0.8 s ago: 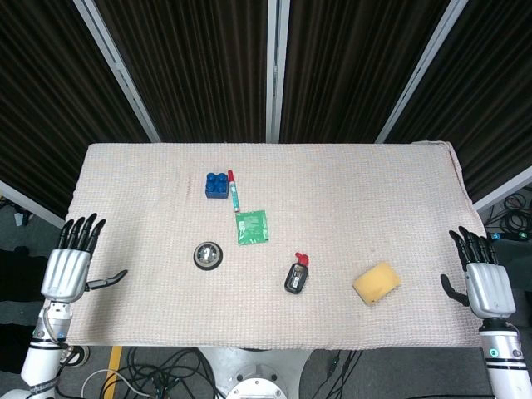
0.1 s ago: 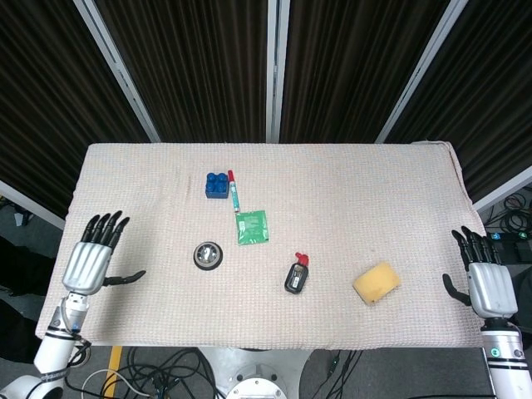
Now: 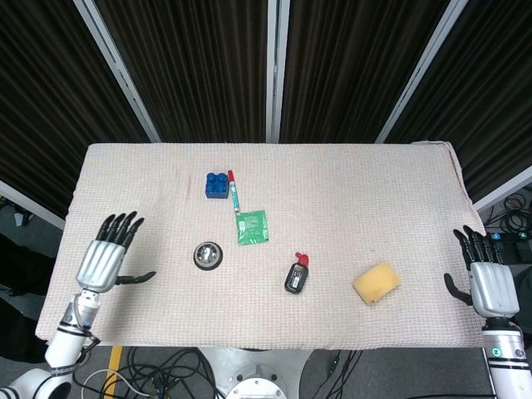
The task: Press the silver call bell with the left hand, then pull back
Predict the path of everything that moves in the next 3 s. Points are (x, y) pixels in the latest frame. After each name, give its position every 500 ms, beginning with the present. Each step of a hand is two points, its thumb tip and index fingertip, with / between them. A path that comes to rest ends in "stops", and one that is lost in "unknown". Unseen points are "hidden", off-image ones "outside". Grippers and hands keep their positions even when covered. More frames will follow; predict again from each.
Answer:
left robot hand: (155, 273)/(144, 219) (207, 278)/(201, 231) (223, 281)/(219, 236) (221, 280)/(217, 235) (222, 282)/(218, 237) (220, 284)/(216, 241) (192, 270)/(182, 223)

